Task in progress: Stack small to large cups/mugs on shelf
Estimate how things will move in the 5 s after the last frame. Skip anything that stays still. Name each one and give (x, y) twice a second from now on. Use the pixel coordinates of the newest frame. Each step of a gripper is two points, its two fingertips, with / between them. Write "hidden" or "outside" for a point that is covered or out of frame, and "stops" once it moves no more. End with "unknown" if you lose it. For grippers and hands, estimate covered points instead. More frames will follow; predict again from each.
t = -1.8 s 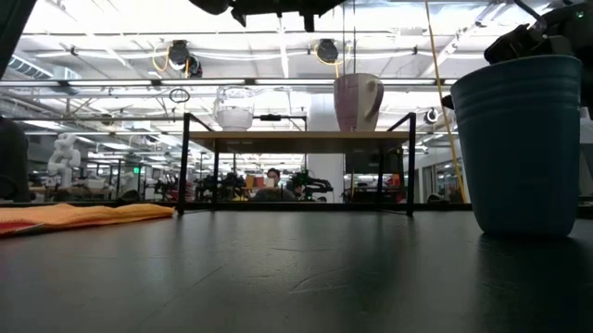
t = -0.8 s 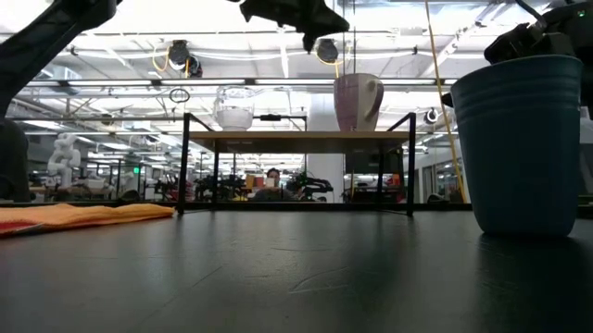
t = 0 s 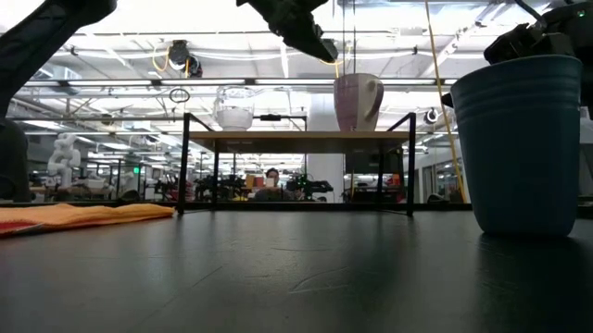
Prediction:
left gripper: (334, 62)/(337, 56) (342, 54)/(340, 49) (346, 49)/(343, 45) (349, 51)/(345, 46) (354, 69)/(351, 63) (348, 78)/(353, 74) (347, 80)/(353, 76) (347, 81)/(353, 77) (348, 82)/(353, 78) (348, 83)/(353, 80) (350, 87)/(353, 84)

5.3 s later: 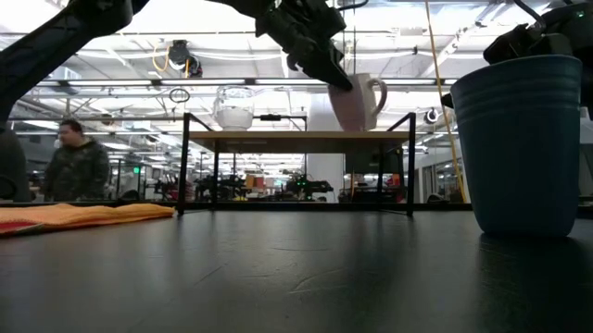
pink mug: (357, 102) (350, 89) (324, 83) (303, 89) (298, 91) (299, 91) (302, 91) (305, 92) (305, 96) (305, 103) (305, 104)
left gripper: (350, 90)/(353, 86) (342, 76)/(346, 73) (317, 68)/(321, 65) (297, 73)/(301, 70) (292, 73)/(296, 69) (293, 71)/(297, 68) (296, 72)/(299, 68) (298, 72)/(302, 68) (299, 78)/(303, 74) (299, 88)/(304, 84) (300, 89)/(304, 84)

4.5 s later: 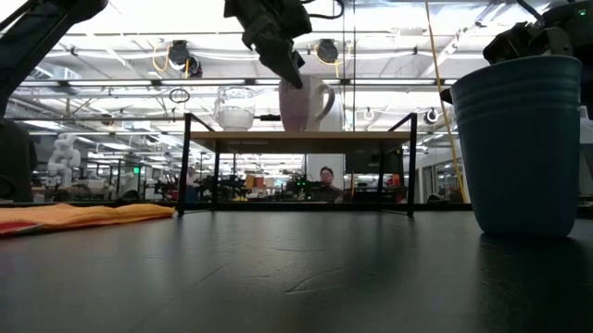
left gripper: (299, 89)/(304, 84) (300, 89)/(305, 84) (300, 89)/(305, 84) (300, 89)/(304, 84) (299, 89)/(304, 84) (298, 90)/(304, 85) (296, 94)/(303, 88) (297, 92)/(303, 86) (302, 83)/(306, 78) (301, 80)/(306, 76) (297, 76)/(302, 71)

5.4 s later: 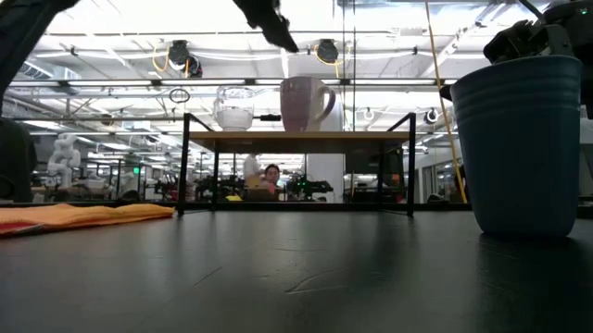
left gripper: (296, 53)/(298, 49) (274, 14)/(277, 10) outside outside outside outside (163, 46)/(163, 42) (165, 79)/(164, 75) (166, 105)/(165, 101) (164, 122)/(163, 118) (163, 121)/(162, 117)
right gripper: (439, 90)/(440, 93) (439, 90)/(440, 93) (439, 90)/(440, 93) (439, 90)/(440, 93) (439, 90)/(440, 93) (439, 90)/(440, 93) (439, 90)/(440, 93) (439, 90)/(440, 93) (439, 88)/(440, 92) (442, 77)/(443, 81) (450, 51)/(452, 54)

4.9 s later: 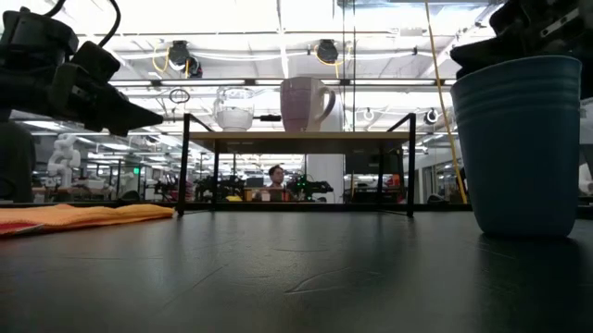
right gripper: (450, 52)/(452, 56) (454, 30)/(457, 34) (461, 2)/(466, 5) (461, 0)/(467, 3) (476, 6)/(482, 9) (470, 16)/(479, 20) (470, 24)/(483, 31) (485, 43)/(495, 44) (489, 52)/(499, 54) (489, 47)/(499, 48) (484, 51)/(494, 52)

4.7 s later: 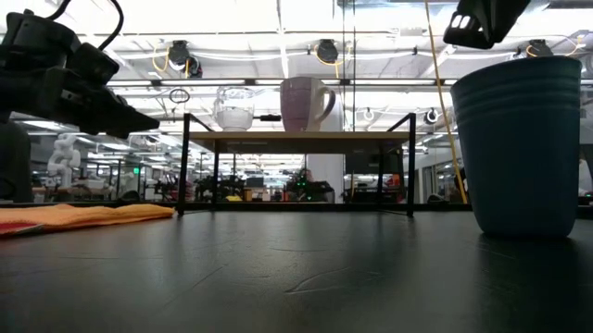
large blue cup: (518, 146) (518, 146) (518, 146) (518, 146) (518, 146) (518, 146) (520, 145) (513, 147) (494, 112) (474, 70) (466, 44)
right gripper: (487, 41)/(498, 42) (482, 57)/(491, 59) (477, 73)/(488, 76) (479, 88)/(497, 91) (484, 99)/(504, 101) (489, 103)/(504, 104) (495, 106)/(505, 106) (486, 111)/(495, 111) (476, 74)/(485, 75) (467, 29)/(476, 30) (462, 2)/(472, 4)

